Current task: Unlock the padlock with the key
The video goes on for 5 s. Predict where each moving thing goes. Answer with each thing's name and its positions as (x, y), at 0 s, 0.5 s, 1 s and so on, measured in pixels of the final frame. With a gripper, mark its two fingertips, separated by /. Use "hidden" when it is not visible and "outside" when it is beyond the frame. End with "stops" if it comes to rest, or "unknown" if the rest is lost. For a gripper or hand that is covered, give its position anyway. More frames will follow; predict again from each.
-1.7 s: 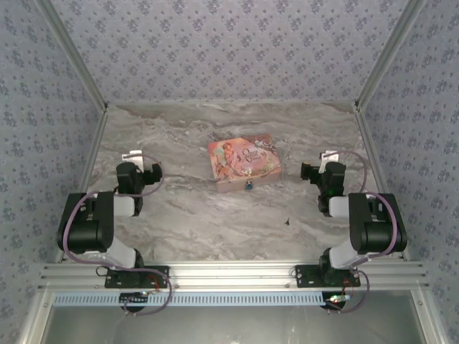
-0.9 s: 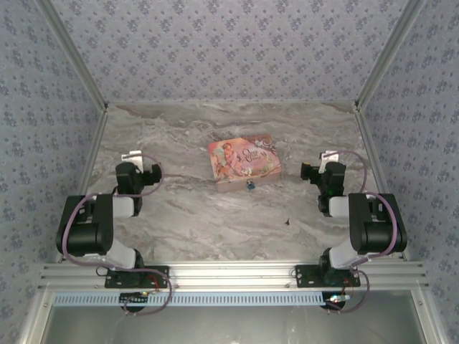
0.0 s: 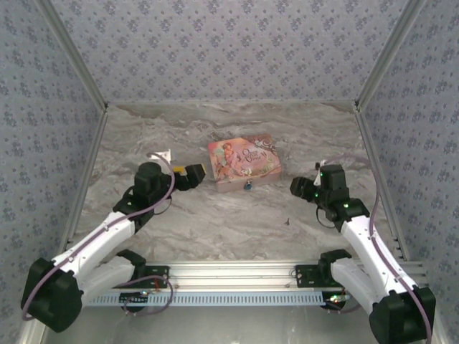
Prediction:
small metal key: (288, 221) hidden hidden hidden hidden hidden hidden hidden hidden hidden (249, 185)
robot's left gripper: (183, 168)/(202, 166) (202, 186)/(221, 184) (207, 182)/(226, 180) (207, 183)/(226, 181) (206, 183)/(225, 180) (205, 184)/(224, 181) (204, 184)/(224, 181) (204, 180)/(223, 177) (221, 166)/(234, 161) (238, 169)/(247, 166) (249, 173)/(255, 171)
robot's right gripper: (295, 183)/(311, 188) (285, 217)/(299, 221) (285, 222)/(296, 224) (283, 220)/(293, 222) (285, 222)/(292, 223) (287, 223)/(291, 224) (289, 223)/(290, 223) (289, 215)/(290, 216) (269, 192)/(269, 192) (260, 184)/(260, 184) (257, 183)/(257, 182)

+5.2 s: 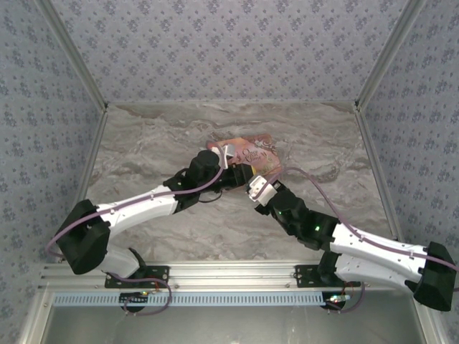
small metal key: (248, 183) (249, 180) (250, 177) (248, 175) (246, 174) (245, 175) hidden hidden hidden hidden hidden
robot's left gripper: (251, 174)/(255, 172) (255, 171)/(255, 170) (248, 168)/(248, 168) (241, 162)/(241, 162) (244, 164)/(244, 164) (245, 165)/(245, 165) (245, 166)/(245, 166) (237, 160)/(246, 169) (232, 153)/(252, 162) (256, 151)/(275, 160) (262, 155)/(280, 163)
robot's right gripper: (256, 182)/(257, 181) (257, 179)/(257, 179) (256, 183)/(272, 171) (258, 176)/(266, 167) (248, 183)/(251, 174) (244, 179)/(245, 173) (242, 177)/(243, 176) (248, 177)/(248, 177) (288, 188)/(288, 188) (307, 198)/(307, 198) (313, 199)/(313, 199)

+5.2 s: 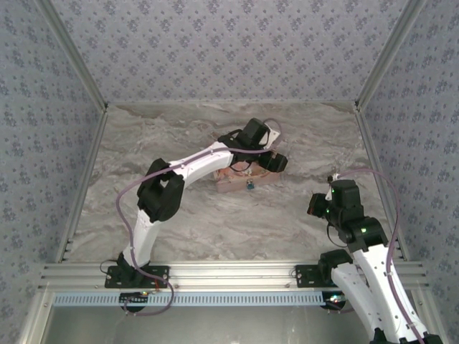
small blue padlock: (250, 185) (248, 186) (245, 192) hidden hidden hidden (239, 189) hidden hidden hidden hidden
robot's left gripper: (266, 157)/(284, 165) (271, 163)/(287, 171) (269, 174)/(283, 182) (259, 181)/(273, 190) (232, 177)/(249, 186) (224, 194)/(241, 197) (214, 186)/(231, 185) (225, 188)/(239, 188) (227, 192)/(243, 195) (230, 189)/(243, 191) (232, 191)/(242, 192)
robot's right gripper: (313, 199)/(314, 199) (314, 199)/(315, 199) (313, 199)/(314, 200) (304, 197)/(304, 197) (280, 188)/(280, 189) (270, 177)/(270, 177) (267, 176)/(267, 176) (263, 176)/(263, 176) stops

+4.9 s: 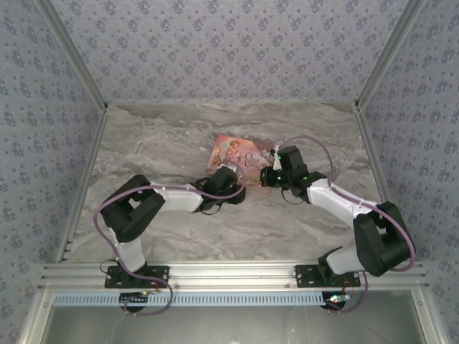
pink illustrated box: (244, 164) (245, 163) (245, 163) (245, 163) (245, 163) (245, 163) (247, 163) (248, 161) (249, 159) (251, 159) (252, 159)
robot's left gripper: (232, 191)/(242, 192) (233, 190)/(242, 191) (233, 190)/(242, 191) (234, 189)/(242, 190) (235, 189)/(241, 190) (238, 188)/(243, 188) (243, 188)/(247, 187) (245, 185)/(249, 183) (247, 183)/(250, 181) (249, 183)/(252, 180) (251, 183)/(254, 180)
robot's right gripper: (262, 175)/(262, 175) (261, 175)/(262, 175) (261, 175)/(261, 175) (261, 175)/(261, 175) (261, 175)/(261, 175) (267, 178)/(267, 178) (265, 198)/(266, 198) (258, 198)/(258, 198) (258, 196)/(258, 196) (257, 193)/(257, 192) (260, 189)/(260, 189)

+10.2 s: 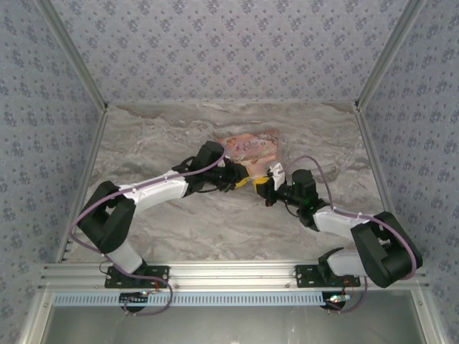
small metal key: (251, 180) (250, 178) (250, 178) (250, 178) (249, 178) (248, 178) (247, 181) (246, 186) (245, 192) (242, 196) (239, 196)
pink illustrated box: (249, 157) (247, 156) (247, 156) (247, 157) (246, 156) (246, 156) (245, 157) (243, 160) (242, 162) (240, 164) (236, 165)
robot's left gripper: (247, 180)/(249, 177) (245, 179)/(248, 176) (245, 179)/(248, 176) (246, 180)/(249, 177) (245, 179)/(248, 176) (246, 180)/(249, 177) (245, 182)/(248, 179) (242, 188)/(250, 182) (233, 191)/(245, 182) (223, 171)/(236, 167) (207, 173)/(221, 175)
robot's right gripper: (253, 183)/(254, 182) (251, 180)/(251, 179) (251, 180)/(251, 180) (252, 180)/(253, 180) (251, 180)/(251, 179) (249, 179)/(249, 179) (248, 183)/(249, 183) (248, 192)/(249, 192) (246, 196)/(246, 196) (244, 197)/(244, 197) (239, 198)/(239, 198)

